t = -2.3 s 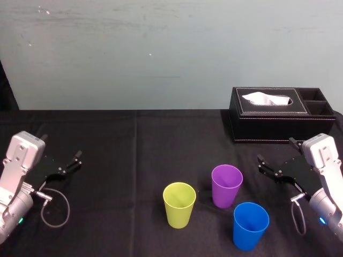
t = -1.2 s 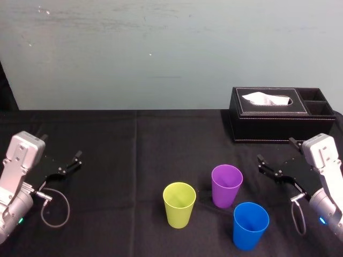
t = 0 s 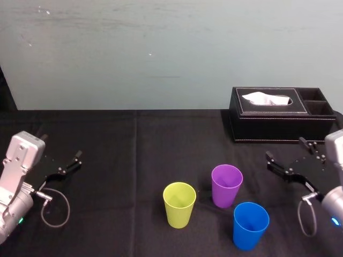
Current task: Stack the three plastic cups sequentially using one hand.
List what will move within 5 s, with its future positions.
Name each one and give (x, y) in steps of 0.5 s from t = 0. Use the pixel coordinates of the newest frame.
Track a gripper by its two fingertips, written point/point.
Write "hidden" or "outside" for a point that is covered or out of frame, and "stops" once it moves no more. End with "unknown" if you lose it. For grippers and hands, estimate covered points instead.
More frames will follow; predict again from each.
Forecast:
robot's right gripper: (269, 153)/(300, 140) (286, 188)/(315, 172) (291, 232)/(316, 211) (270, 254)/(292, 229) (257, 253)/(280, 229) (247, 251)/(270, 227) (242, 246)/(265, 223) (235, 242)/(258, 219) (234, 237)/(257, 216) (232, 232)/(256, 212) (231, 231)/(255, 211)

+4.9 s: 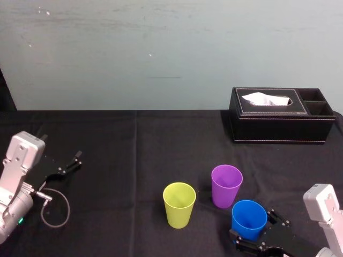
blue plastic cup: (249, 223) (249, 222) (247, 217) (229, 199) (208, 187) (187, 176) (182, 177) (180, 179) (180, 182) (180, 183) (180, 189)
robot's right gripper: (231, 231)/(255, 211) (233, 228)/(252, 213) (233, 226)/(250, 211) (217, 206)/(233, 187) (185, 191)/(201, 173) (174, 184)/(189, 167) (169, 185)/(184, 168) (168, 187)/(183, 170) (168, 191)/(183, 173) (168, 192)/(183, 174) (165, 195)/(186, 171)

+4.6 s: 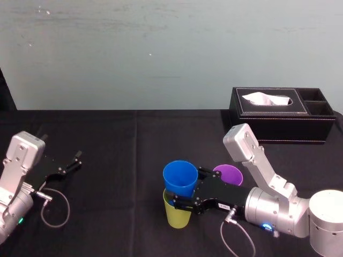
blue plastic cup: (180, 183) (180, 191) (180, 199) stops
robot's right gripper: (167, 192)/(183, 173) (165, 195)/(186, 171) (188, 171)/(212, 151) (229, 195)/(254, 175) (238, 213)/(266, 198) (230, 208)/(258, 194) (223, 201)/(251, 187) (220, 197)/(248, 184) (217, 195)/(245, 183) (216, 196)/(244, 183) (213, 194)/(241, 182)

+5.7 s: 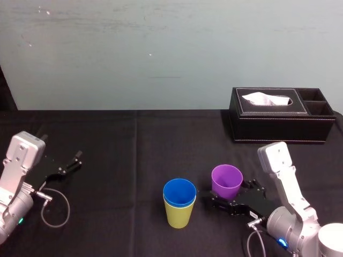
purple plastic cup: (226, 185) (226, 185) (228, 184) (226, 176) (217, 159) (204, 154) (190, 161) (185, 165) (184, 170) (182, 174) (181, 177)
robot's right gripper: (212, 192)/(239, 181) (212, 192)/(239, 180) (215, 190)/(235, 182) (213, 184)/(233, 173) (206, 164)/(224, 149) (191, 165)/(207, 148) (178, 172)/(194, 154) (175, 177)/(190, 159) (173, 184)/(188, 165) (172, 186)/(187, 168) (170, 188)/(186, 169)

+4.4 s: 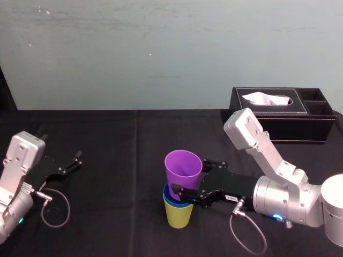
purple plastic cup: (183, 174) (181, 176) (180, 179) (180, 181) (180, 185) (180, 197) stops
robot's right gripper: (173, 186)/(188, 167) (171, 187)/(186, 169) (170, 191)/(185, 173) (171, 193)/(186, 175) (170, 195)/(187, 175) (169, 198)/(189, 173) (173, 175)/(196, 153) (213, 160)/(243, 146) (221, 168)/(251, 156) stops

